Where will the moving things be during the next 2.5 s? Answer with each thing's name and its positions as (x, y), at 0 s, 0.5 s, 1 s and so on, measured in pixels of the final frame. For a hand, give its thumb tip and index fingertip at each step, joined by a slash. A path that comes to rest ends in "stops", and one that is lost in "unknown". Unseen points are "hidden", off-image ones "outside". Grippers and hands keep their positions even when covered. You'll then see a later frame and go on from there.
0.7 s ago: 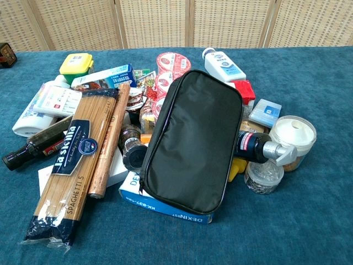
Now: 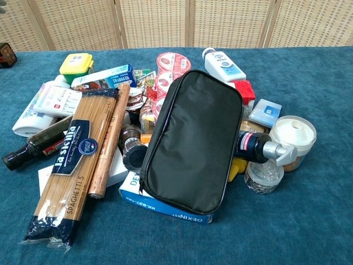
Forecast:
clear snack jar with white lid: (291, 142) (291, 142) (291, 142) (290, 141) (288, 139) (296, 130)
right robot hand: outside outside outside (325, 167)/(297, 104) (295, 158)/(270, 101) (300, 145)/(282, 105)

